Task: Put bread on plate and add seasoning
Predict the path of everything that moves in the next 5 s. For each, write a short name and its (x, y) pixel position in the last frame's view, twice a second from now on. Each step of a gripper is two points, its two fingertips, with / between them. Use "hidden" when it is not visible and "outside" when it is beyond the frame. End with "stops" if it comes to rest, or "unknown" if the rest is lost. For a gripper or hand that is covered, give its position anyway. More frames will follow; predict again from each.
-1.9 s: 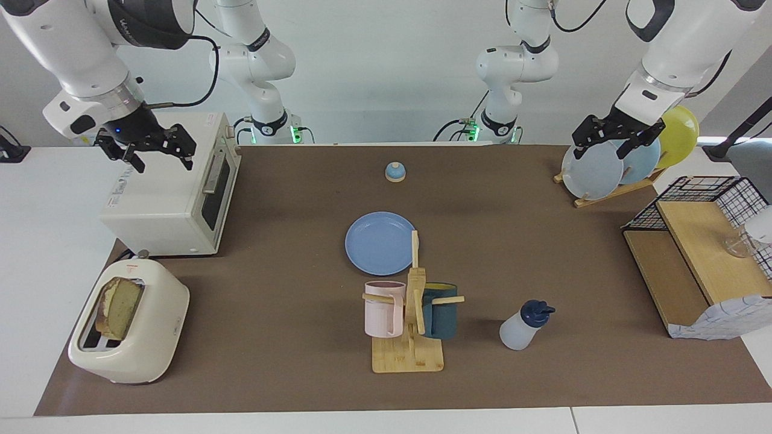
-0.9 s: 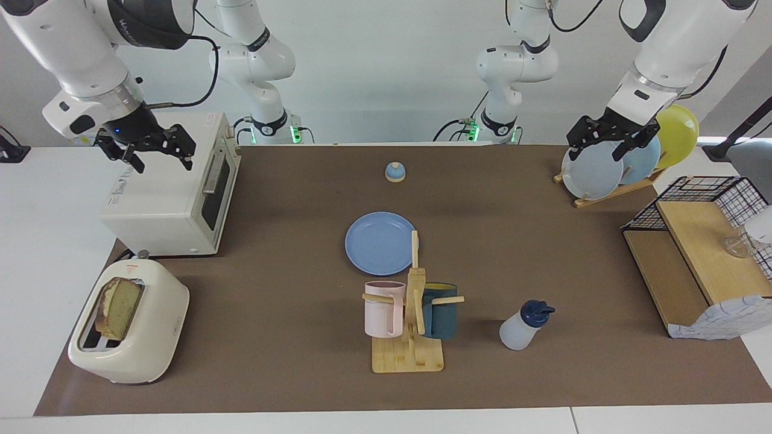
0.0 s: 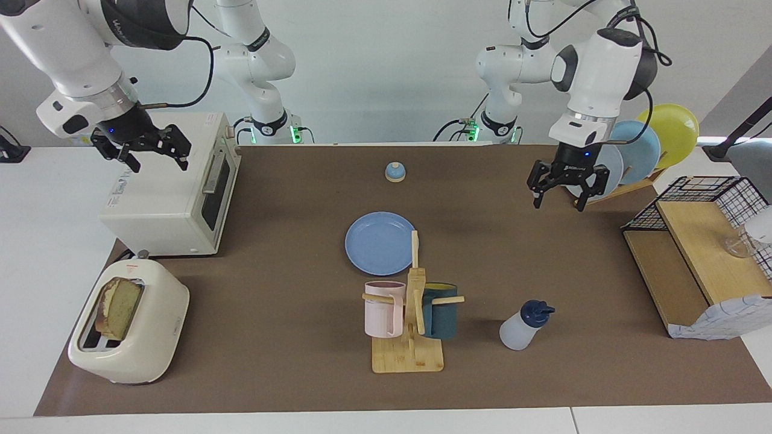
slice of bread: (121, 310) (121, 310) (121, 310) (121, 310) (121, 310) (118, 310) (113, 282) (197, 260) (308, 243) (363, 241) (377, 238)
seasoning bottle with blue cap: (523, 327) (523, 327) (523, 327) (523, 327) (523, 327) (523, 327) (525, 328) (526, 329) (529, 330) (530, 332) (536, 296)
robot's left gripper: (540, 206)/(580, 209) (491, 240)/(527, 245) (479, 272)/(512, 276) (496, 304)/(532, 305) (505, 327)/(543, 327) (509, 332)/(547, 332) (510, 334)/(547, 333) (511, 338)/(548, 336) (518, 342)/(539, 341) (519, 342)/(538, 342) (524, 319)/(544, 322)
robot's right gripper: (139, 170)/(184, 168) (109, 205)/(155, 205) (89, 237)/(120, 239) (77, 276)/(127, 279) (79, 290)/(128, 292) (107, 295)/(116, 295) (99, 265)/(105, 264) (179, 245)/(183, 244) (298, 232)/(301, 231) (358, 229)/(361, 229) (377, 226)/(380, 225)

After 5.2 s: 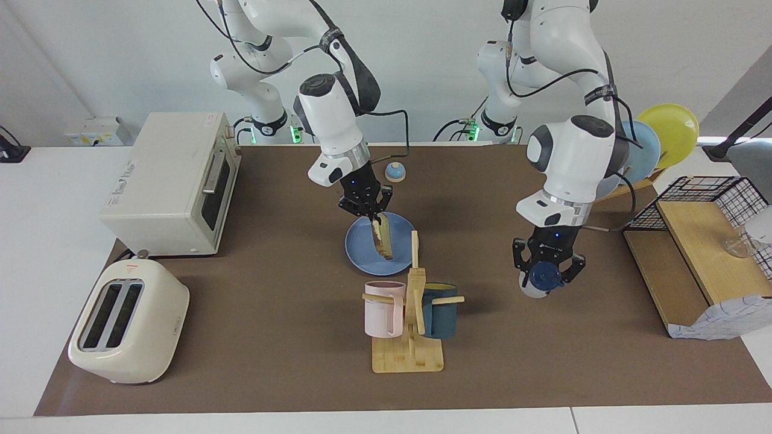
slice of bread: (382, 236) (380, 233) (379, 234) (365, 240) stops
seasoning bottle with blue cap: (539, 280) (538, 224) (519, 192) (502, 179) (489, 172) (487, 170) stops
robot's left gripper: (527, 288)/(548, 294) (527, 227)/(543, 238) (517, 192)/(528, 205) (497, 180)/(504, 194) (485, 175)/(491, 188) (484, 173)/(489, 185) stops
robot's right gripper: (376, 226)/(379, 225) (372, 222)/(375, 222) (366, 222)/(372, 221) (347, 224)/(378, 218) (341, 227)/(374, 221) (345, 214)/(379, 207) (370, 164)/(404, 156) (426, 135)/(454, 127) (443, 138)/(460, 134) (449, 153)/(465, 150) (455, 150)/(470, 146)

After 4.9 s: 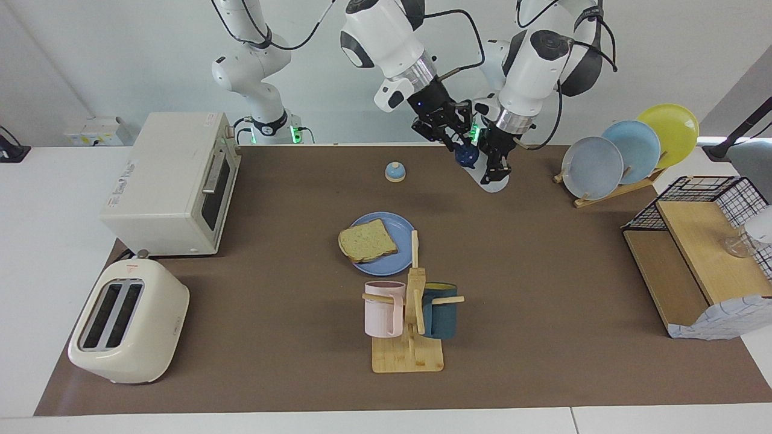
robot's right gripper: (455, 150)/(470, 146) (455, 149)/(469, 145) (457, 146)/(462, 145) (461, 146)/(466, 144) (466, 149)/(471, 147) (462, 147)/(467, 145) (450, 141)/(455, 140) (442, 140)/(447, 139) (441, 141)/(446, 139) (453, 143)/(458, 142) (453, 145)/(456, 144)

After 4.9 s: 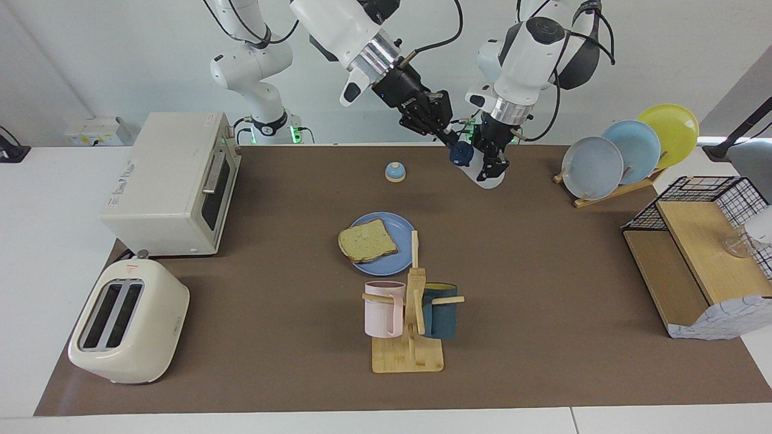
seasoning bottle with blue cap: (478, 165) (480, 166) (482, 168) (469, 165) (442, 186) (431, 195) (434, 196) (440, 192) (441, 196) (439, 200) (436, 209)
robot's left gripper: (475, 169)/(482, 181) (475, 169)/(481, 181) (479, 171)/(486, 183) (469, 170)/(475, 181) (446, 188)/(451, 199) (438, 196)/(442, 207) (443, 196)/(446, 207) (451, 191)/(455, 202) (454, 189)/(459, 200) (449, 197)/(453, 207) (449, 204)/(450, 215)
robot's right gripper: (453, 145)/(457, 143) (440, 144)/(455, 137) (338, 169)/(374, 162) (188, 174)/(230, 173) (170, 163)/(214, 163) (163, 167)/(206, 168) (161, 171)/(204, 171) (159, 165)/(203, 164) stops

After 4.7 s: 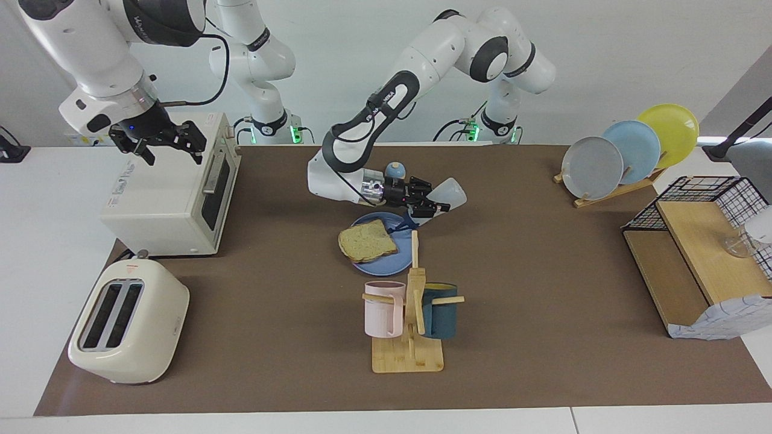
seasoning bottle with blue cap: (437, 203) (435, 215) (433, 227) (429, 226) (415, 213) (446, 228) (431, 213) (425, 200) (446, 203) (472, 218) (491, 242)
robot's left gripper: (448, 199)/(450, 209) (440, 205)/(439, 215) (447, 226)/(444, 237) (440, 223)/(436, 235) (425, 212)/(420, 222) (465, 231)/(463, 243) (441, 221)/(437, 233) (439, 198)/(439, 209) (443, 206)/(451, 215) (471, 218)/(485, 226) (482, 251)/(501, 255)

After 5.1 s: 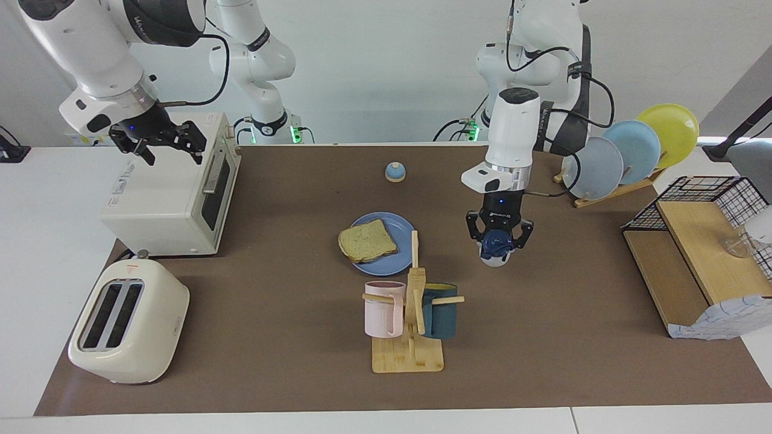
seasoning bottle with blue cap: (495, 247) (511, 272) (523, 296) (525, 308) stops
robot's left gripper: (485, 255)/(504, 259) (506, 282)/(525, 285) (519, 313)/(538, 316) (511, 319)/(530, 322) (513, 320)/(532, 323) (516, 320)/(536, 323) (510, 313)/(548, 318) (511, 289)/(548, 294) (473, 250)/(509, 255) (464, 229)/(502, 231) (523, 191)/(565, 196)

